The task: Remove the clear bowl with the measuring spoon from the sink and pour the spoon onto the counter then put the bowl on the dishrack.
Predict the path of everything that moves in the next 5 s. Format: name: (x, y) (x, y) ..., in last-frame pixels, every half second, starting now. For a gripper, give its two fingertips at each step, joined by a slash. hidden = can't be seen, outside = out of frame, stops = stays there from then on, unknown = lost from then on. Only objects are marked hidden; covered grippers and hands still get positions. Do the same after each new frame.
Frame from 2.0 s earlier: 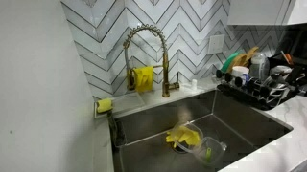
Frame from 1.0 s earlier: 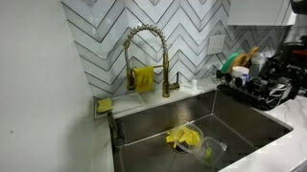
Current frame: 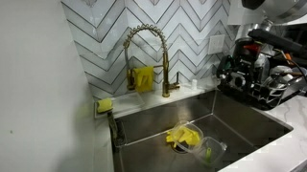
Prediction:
gripper: (245, 94)/(224, 87) (246, 104)/(228, 103) (232, 111)/(217, 113) (228, 112)/(216, 114) (210, 125)/(198, 127) (209, 125)/(197, 127) (211, 126)/(198, 128) (215, 137)/(201, 138) (216, 142)/(200, 143) (212, 141)/(196, 142) (205, 141)/(190, 141)

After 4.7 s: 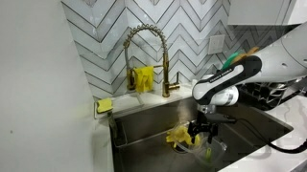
clear rectangular plastic bowl: (210, 151) (211, 151) (211, 150) (213, 146) (215, 142) (218, 126) (219, 120) (219, 113) (226, 94) (236, 81) (248, 71)
green measuring spoon: (208, 155) (208, 154) (209, 153) (210, 151) (212, 147) (214, 132) (215, 126) (215, 119) (223, 101) (232, 88) (242, 79)
gripper: (209, 143)/(194, 143) (204, 141)/(189, 140) (205, 140)/(195, 141) (202, 140)/(200, 140) (204, 135)/(203, 135) (205, 119)/(204, 119) (205, 114)/(204, 114) (204, 111)/(203, 111) (209, 85)/(208, 86) (224, 74)/(223, 74) (229, 71)/(227, 71)

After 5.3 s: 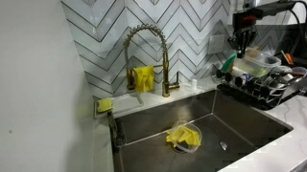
clear rectangular plastic bowl: (257, 63) (281, 54) (294, 53) hidden hidden hidden hidden hidden (305, 92) (305, 94) (305, 97)
green measuring spoon: (251, 70) (277, 62) (290, 61) hidden hidden hidden hidden hidden hidden hidden (305, 104)
gripper: (242, 58)/(241, 58) (270, 47)/(269, 47) (278, 45)/(277, 46) outside outside outside outside outside outside outside outside

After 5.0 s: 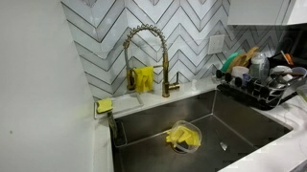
clear rectangular plastic bowl: (305, 97) (305, 97) (305, 96) (305, 93) (304, 90) (305, 88) (305, 84) hidden hidden hidden hidden

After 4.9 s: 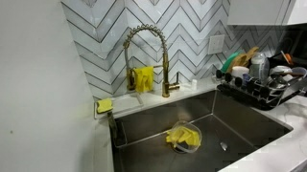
clear rectangular plastic bowl: hidden hidden hidden (305, 112) hidden hidden hidden hidden (305, 59) (282, 57) (263, 65)
gripper: outside outside outside outside outside outside outside outside outside (275, 45)/(275, 46) (250, 54)/(251, 55)

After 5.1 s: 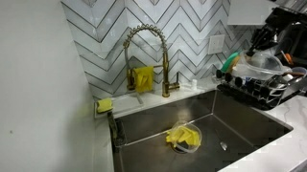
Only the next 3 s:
clear rectangular plastic bowl: (260, 66) (255, 64) (254, 64) (258, 67) (260, 68) stops
gripper: (249, 55)/(249, 56) (245, 51)/(246, 52) (248, 49)/(248, 50) (252, 50)/(252, 54) (258, 41)/(257, 52) (291, 32)/(284, 46) (299, 40)/(287, 50)

